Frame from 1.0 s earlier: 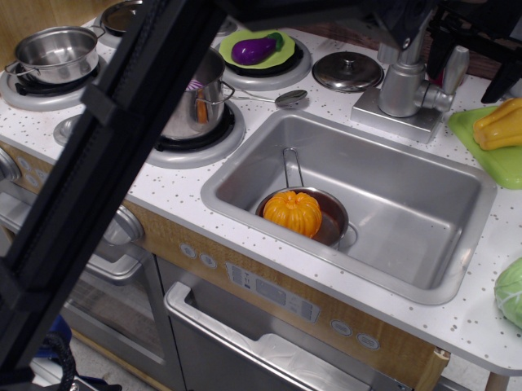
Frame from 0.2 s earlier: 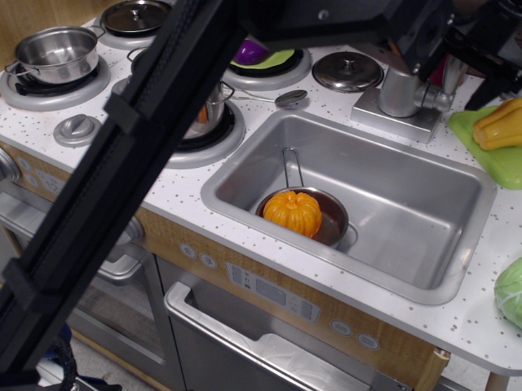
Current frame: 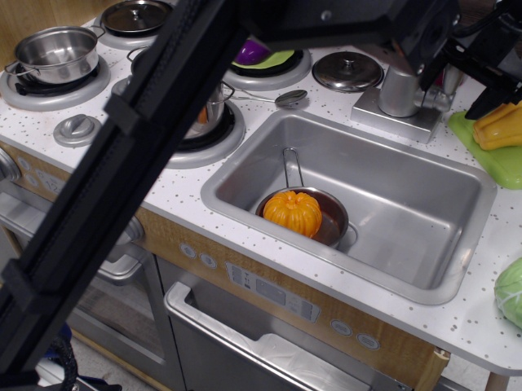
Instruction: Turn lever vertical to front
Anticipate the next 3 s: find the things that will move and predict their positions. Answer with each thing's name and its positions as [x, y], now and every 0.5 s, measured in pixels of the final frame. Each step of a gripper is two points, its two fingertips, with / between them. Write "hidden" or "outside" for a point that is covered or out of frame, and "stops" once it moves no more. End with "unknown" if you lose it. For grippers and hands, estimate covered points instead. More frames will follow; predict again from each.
silver faucet lever: [451, 77] [451, 77] [451, 77] [450, 81] [445, 91] [442, 103] [438, 112]
black robot gripper: [423, 90]/[467, 117] [429, 75]/[475, 102] [423, 64]/[466, 89] [430, 69]/[464, 88] [430, 88]/[457, 100] [424, 107]/[451, 117] [419, 125]/[445, 134]

